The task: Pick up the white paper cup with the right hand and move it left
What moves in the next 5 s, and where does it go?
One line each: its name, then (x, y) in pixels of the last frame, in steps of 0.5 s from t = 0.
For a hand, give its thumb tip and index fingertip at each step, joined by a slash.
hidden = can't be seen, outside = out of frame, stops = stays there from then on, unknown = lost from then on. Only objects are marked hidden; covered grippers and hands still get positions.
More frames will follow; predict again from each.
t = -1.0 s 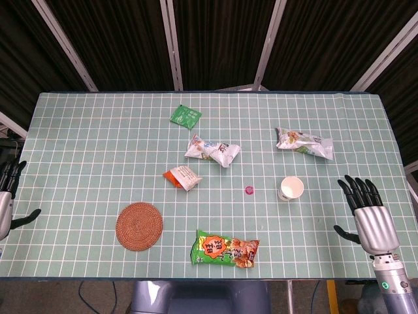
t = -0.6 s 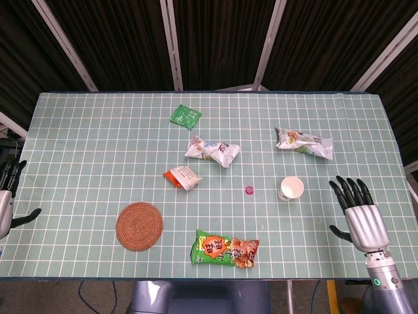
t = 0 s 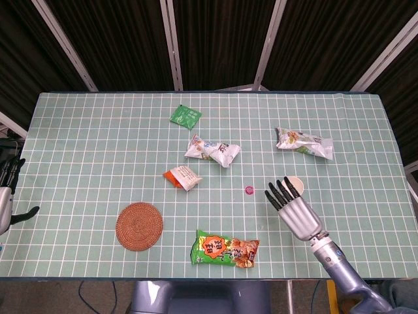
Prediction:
white paper cup: (291, 188) (291, 188) (291, 188) (292, 187) (291, 186) (275, 196) (261, 201) (263, 211) (266, 213) stops
left robot hand: (39, 207)/(25, 159) (37, 207)/(23, 159) (38, 207)/(25, 160) (39, 208)/(26, 160) (41, 209)/(27, 160) (44, 211)/(33, 162) stops
right robot hand: (285, 219)/(265, 191) (282, 211)/(255, 188) (304, 203)/(266, 185) (300, 201)/(273, 186) (291, 202)/(272, 183) (274, 205)/(263, 185) (260, 209)/(248, 187) (270, 223)/(250, 187) (265, 230)/(242, 210) (269, 232)/(238, 214) (268, 230)/(238, 212)

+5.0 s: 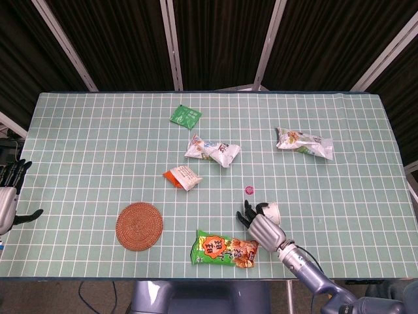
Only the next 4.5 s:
white paper cup: (268, 214) (266, 213) (259, 198) (250, 182) (244, 178) (244, 178) (248, 184) (251, 189) stops
left robot hand: (42, 210)/(31, 162) (42, 210)/(31, 162) (43, 211)/(32, 162) (43, 211)/(33, 162) (43, 210)/(32, 162) (42, 210)/(30, 162) (42, 210)/(31, 162) (42, 211)/(31, 163) (43, 215)/(32, 166) (44, 218)/(33, 171)
right robot hand: (268, 230)/(238, 212) (263, 229)/(237, 207) (256, 210)/(237, 186) (245, 191)/(237, 164) (236, 186)/(233, 158) (238, 186)/(234, 158) (239, 192)/(235, 160) (246, 199)/(242, 161) (277, 207)/(277, 164) (312, 218)/(316, 173)

